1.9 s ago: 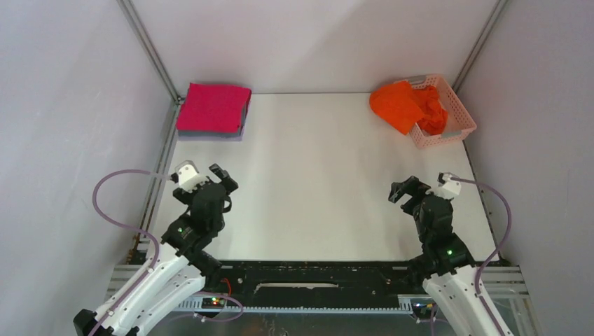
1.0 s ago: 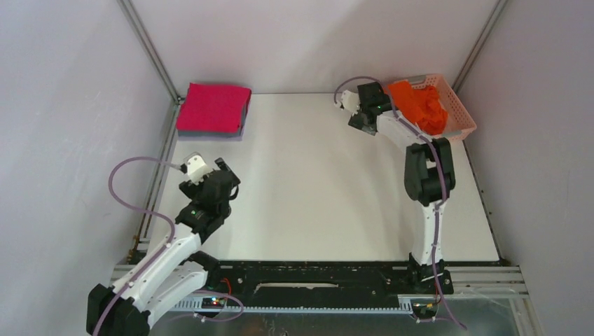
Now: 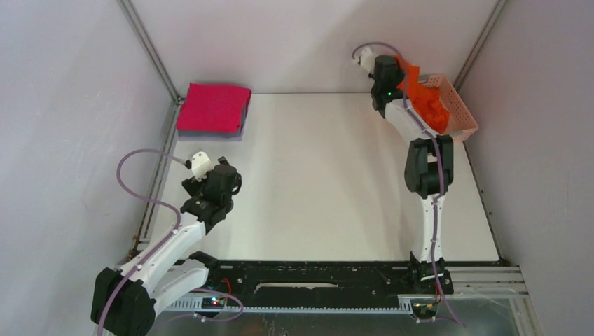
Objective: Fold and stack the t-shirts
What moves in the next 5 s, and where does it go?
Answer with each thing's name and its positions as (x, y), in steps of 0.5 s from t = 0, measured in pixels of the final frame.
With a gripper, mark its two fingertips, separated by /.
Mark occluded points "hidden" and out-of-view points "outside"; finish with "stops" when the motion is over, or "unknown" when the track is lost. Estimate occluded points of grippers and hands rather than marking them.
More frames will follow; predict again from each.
orange t-shirt: (419, 99) (384, 70) (292, 93) (308, 161) (315, 190) (315, 190) (315, 190) (313, 190) (310, 189) (318, 161) (322, 192)
robot's left gripper: (202, 188)/(226, 173) (203, 185)/(226, 169) (201, 185)/(223, 169) (210, 188)/(232, 173) (224, 197)/(245, 184) (232, 189)/(252, 178) (249, 179)/(249, 179) (247, 172)/(247, 172) (244, 166)/(244, 166) (199, 145)/(199, 145) (161, 156)/(161, 156)
robot's right gripper: (402, 70)/(402, 70) (413, 12)/(414, 12) (308, 44)/(308, 44) (374, 163)/(395, 170) (331, 187)/(355, 178) (331, 183)/(356, 175) (340, 173)/(365, 167) (344, 165)/(361, 160) (366, 160)/(366, 160) (411, 124)/(411, 124) (458, 139)/(458, 139)

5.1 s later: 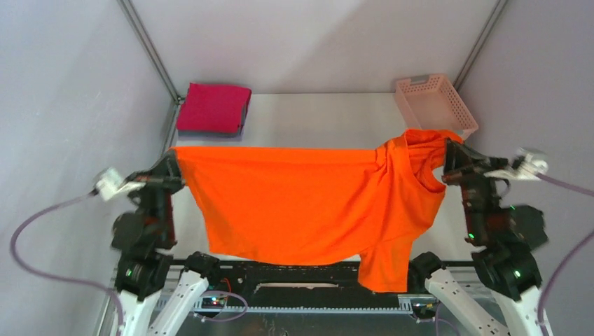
orange t-shirt: (323, 202) (325, 200) (325, 200) (324, 190) (324, 177) (324, 172) stops
robot's left gripper: (172, 148)/(172, 148) (214, 170)/(236, 157) (245, 178)/(268, 168) (255, 180)/(276, 171) (253, 162)/(272, 151) (223, 191)/(244, 176) (228, 210)/(238, 203) (238, 200)/(240, 199) (243, 191)/(243, 191) stops
robot's right gripper: (449, 135)/(449, 135) (393, 162)/(418, 169) (371, 172)/(395, 181) (363, 182)/(385, 193) (363, 153)/(384, 164) (395, 166)/(416, 180) (396, 177)/(417, 191) (396, 178)/(417, 193) (393, 190)/(413, 203) (386, 225)/(395, 229) (380, 214)/(380, 214)

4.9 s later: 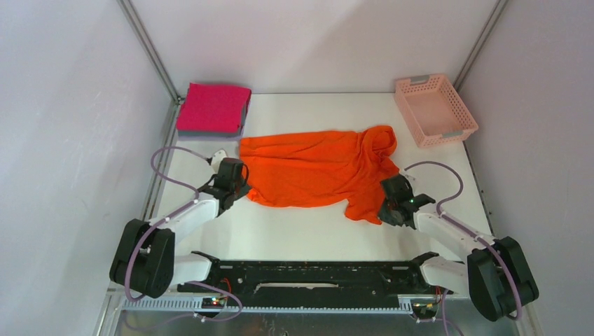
orange t-shirt: (325, 171) (322, 158) (325, 150) (321, 189) (315, 218) (312, 226) (312, 225) stops
robot's left gripper: (244, 186)/(244, 186) (237, 160)/(237, 160) (183, 125)/(183, 125) (129, 127)/(129, 127) (222, 139)/(222, 139) (221, 156)/(242, 143) (242, 174)/(263, 163) (243, 179)/(264, 168) (241, 179)/(262, 168) (241, 167)/(262, 156) (241, 152)/(260, 139)
robot's right gripper: (382, 218)/(382, 218) (394, 158)/(394, 158) (464, 114)/(464, 114) (544, 116)/(544, 116) (421, 115)/(421, 115) (376, 145)/(400, 154) (348, 159)/(370, 168) (337, 151)/(356, 160) (313, 120)/(332, 128) (348, 175)/(371, 181) (361, 183)/(384, 190)

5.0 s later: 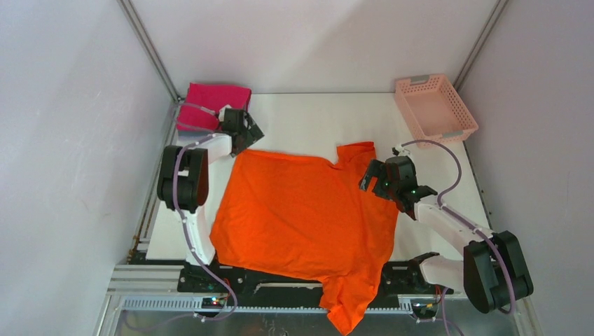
orange t-shirt: (310, 221) (310, 220) (311, 217) (314, 203) (320, 178) (321, 172) stops
robot's left gripper: (241, 149)/(260, 136) (239, 139)/(257, 126) (252, 168)/(272, 158) (256, 157)/(274, 146) (260, 140)/(277, 127) (253, 141)/(272, 128) (254, 182)/(274, 172) (256, 179)/(276, 169) (254, 178)/(274, 168) (254, 176)/(274, 166) (236, 175)/(257, 163)
robot's right gripper: (361, 182)/(384, 190) (364, 182)/(387, 191) (367, 171)/(388, 182) (369, 149)/(389, 161) (369, 121)/(387, 134) (371, 129)/(391, 141) (398, 186)/(416, 200) (393, 188)/(401, 194) (412, 192)/(412, 192) (415, 191)/(426, 197) (401, 175)/(425, 189)

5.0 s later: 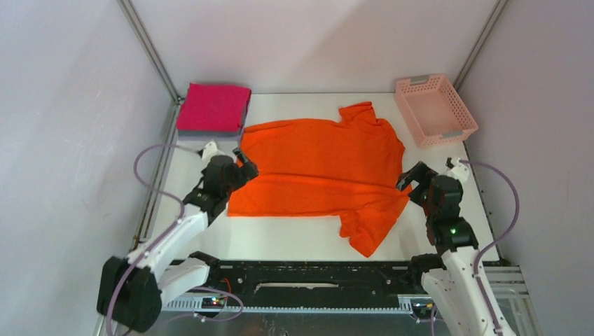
robot's left gripper: (233, 178)/(254, 165) (221, 220)/(237, 205) (233, 207)/(233, 207) (234, 201)/(234, 201) (234, 202)/(234, 202) (234, 202)/(234, 202) (233, 202)/(233, 202) (230, 203)/(230, 203) (232, 206)/(232, 206) (233, 198)/(233, 198) (232, 179)/(232, 179)
robot's right gripper: (400, 176)/(423, 190) (386, 180)/(408, 192) (387, 180)/(408, 192) (365, 231)/(384, 234) (359, 244)/(373, 245) (353, 243)/(365, 240) (355, 237)/(362, 237) (374, 257)/(374, 257) (375, 238)/(375, 238) (379, 199)/(379, 199) (374, 172)/(374, 172)

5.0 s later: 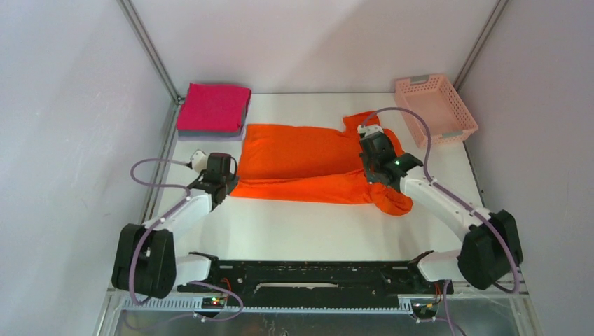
robot's left gripper: (231, 180)/(231, 180) (224, 173)/(240, 155) (233, 169)/(251, 152) (243, 181)/(260, 165) (242, 170)/(259, 154) (237, 156)/(254, 140) (243, 161)/(262, 148) (246, 183)/(266, 171) (240, 182)/(260, 169) stops
robot's right gripper: (375, 173)/(375, 173) (368, 149)/(375, 145) (361, 165)/(388, 162) (353, 189)/(377, 190) (362, 179)/(385, 183) (367, 176)/(391, 180) (389, 171)/(414, 180) (388, 202)/(401, 207) (393, 198)/(400, 199) (387, 203)/(393, 204) (387, 203)/(390, 204)

